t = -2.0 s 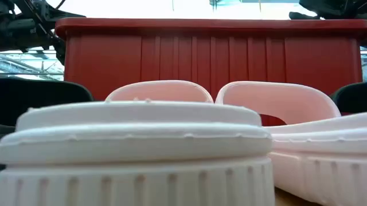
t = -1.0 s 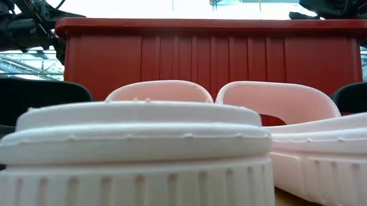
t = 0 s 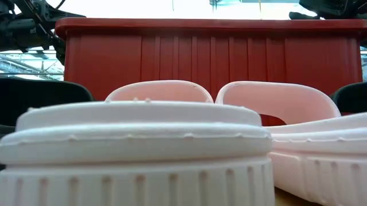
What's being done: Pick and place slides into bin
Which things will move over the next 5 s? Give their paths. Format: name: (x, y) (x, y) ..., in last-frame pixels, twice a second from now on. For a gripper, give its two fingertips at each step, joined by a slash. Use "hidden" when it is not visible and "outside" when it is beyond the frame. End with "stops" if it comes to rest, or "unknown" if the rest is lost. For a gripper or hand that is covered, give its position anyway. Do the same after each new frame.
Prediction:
left gripper: (86, 17)/(68, 66) (86, 16)/(68, 67) (86, 16)/(68, 67) (87, 16)/(68, 68) (83, 11)/(66, 57) (80, 5)/(64, 47) (70, 0)/(58, 10) outside outside outside outside
right gripper: (290, 14)/(324, 49) (296, 18)/(330, 48) (303, 22)/(335, 47) (310, 26)/(341, 46) (312, 24)/(348, 41) (315, 22)/(354, 35) outside outside outside outside outside

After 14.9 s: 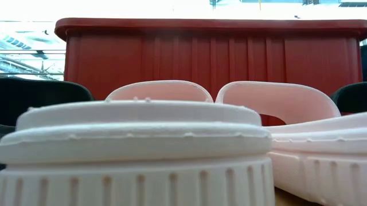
right gripper: outside outside outside (228, 37)/(238, 38) (226, 48)/(237, 49) (224, 66)/(235, 67) (226, 78)/(236, 79) (230, 86)/(240, 87) (234, 93)/(244, 94) (237, 93)/(247, 94) (235, 93)/(251, 94)

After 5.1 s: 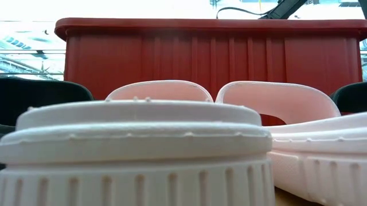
right gripper: (234, 93)/(252, 94) (236, 85)/(256, 86) (236, 81)/(258, 84) (237, 82)/(259, 85) (239, 84)/(261, 86) (240, 85)/(262, 88) (240, 86)/(262, 89) (241, 77)/(263, 79) (236, 57)/(259, 62) (220, 25)/(244, 35) outside

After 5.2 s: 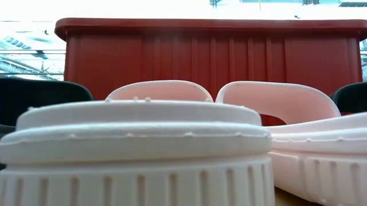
right gripper: outside outside outside outside outside outside outside outside outside (355, 99)/(366, 99) (346, 110)/(366, 111)

